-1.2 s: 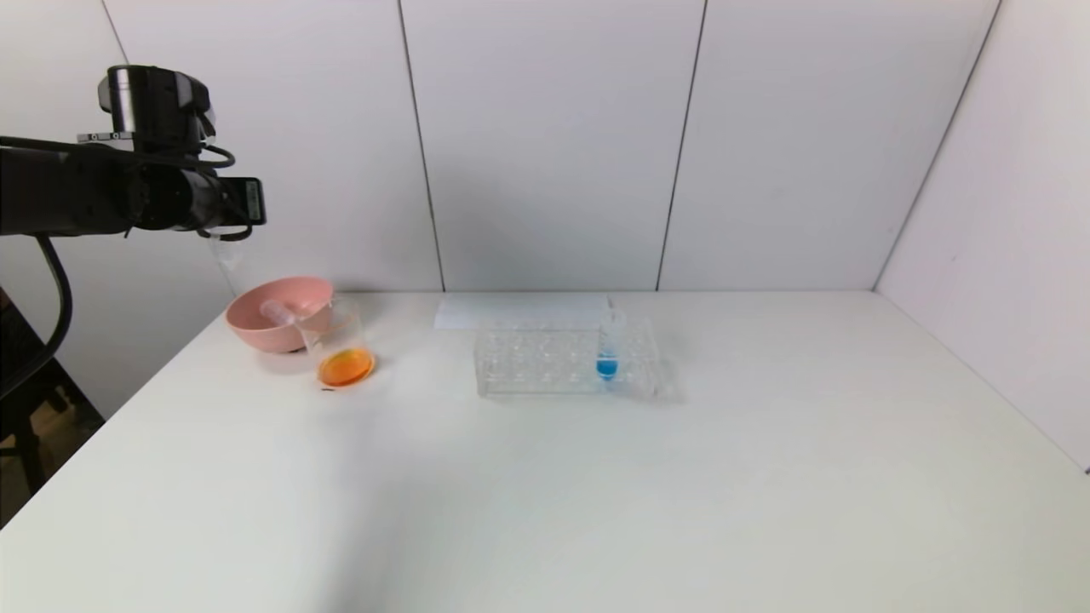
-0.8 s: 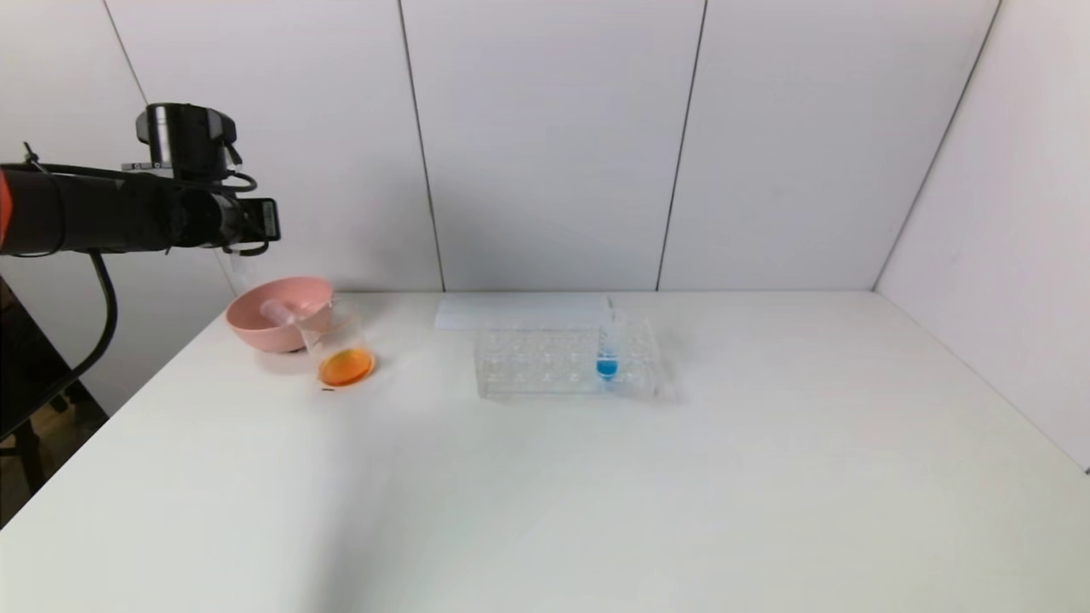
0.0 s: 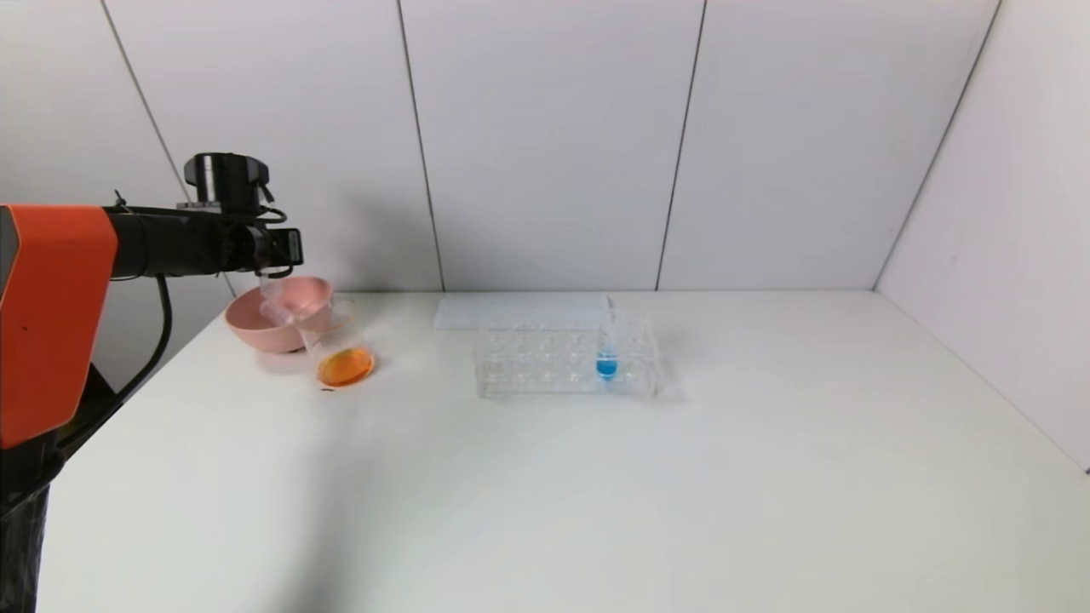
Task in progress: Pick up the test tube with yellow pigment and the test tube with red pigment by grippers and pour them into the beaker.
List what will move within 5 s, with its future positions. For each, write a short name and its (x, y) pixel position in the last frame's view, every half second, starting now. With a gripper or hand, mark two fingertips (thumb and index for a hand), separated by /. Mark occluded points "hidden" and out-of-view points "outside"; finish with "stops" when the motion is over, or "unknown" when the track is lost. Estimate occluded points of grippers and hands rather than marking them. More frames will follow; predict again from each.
clear empty test tube: (267, 283) (263, 295) (260, 296) (257, 297) (259, 300) (261, 302) (267, 306) stops
human hand on the left: outside outside outside outside outside (102, 164)/(105, 147) (184, 200)/(192, 188) (157, 229)/(167, 220) (97, 252)/(107, 242) outside (47, 270)/(54, 261)
robot's left gripper: (259, 250)/(277, 249) (258, 265)/(276, 264) (251, 272)/(269, 271) (250, 270)/(268, 268) (253, 272)/(270, 271) (252, 274)/(270, 272) (245, 274)/(282, 271) (226, 272)/(296, 266) (201, 231)/(278, 228) (158, 204)/(250, 208) (73, 194)/(194, 207)

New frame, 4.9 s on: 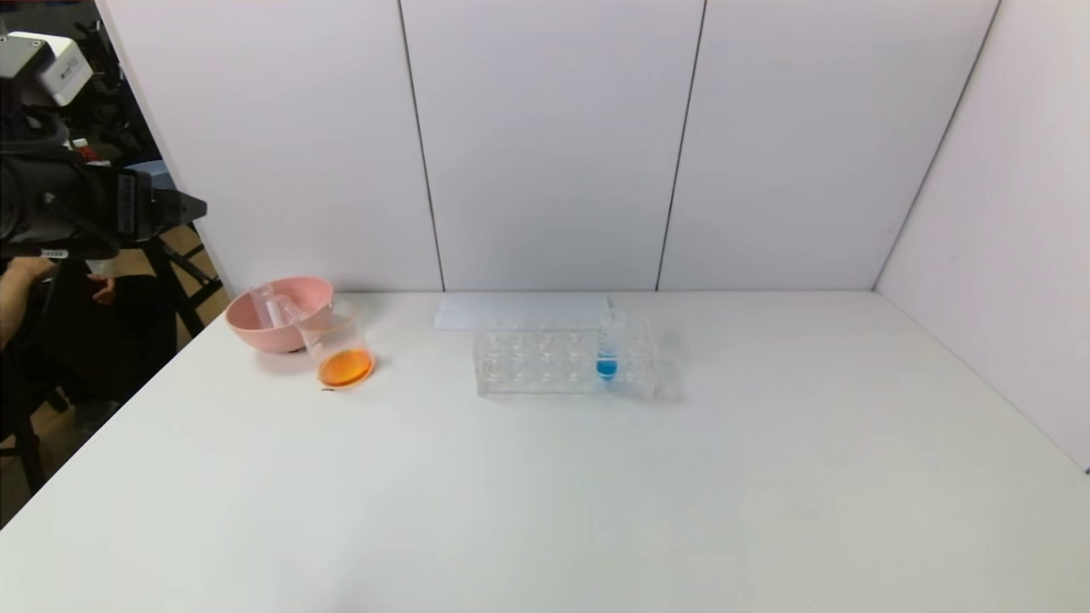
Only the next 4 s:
human hand on the left: (48, 269)/(54, 261) (46, 272)/(55, 264) (47, 272)/(56, 266) (45, 273)/(54, 266) (34, 283)/(43, 279) (47, 297)/(56, 292) (91, 302)/(100, 295) (100, 306)/(108, 298) (89, 317)/(98, 307)
human hand on the right: (92, 278)/(94, 298) (94, 279)/(94, 300) (93, 279)/(95, 300) (92, 277)/(95, 299) (90, 275)/(91, 296) (111, 294)/(105, 307) (136, 296)/(135, 315) (144, 298)/(143, 315) (145, 298)/(143, 315)
robot's left gripper: (79, 192)/(197, 203) (38, 200)/(161, 227) outside outside outside outside outside outside outside

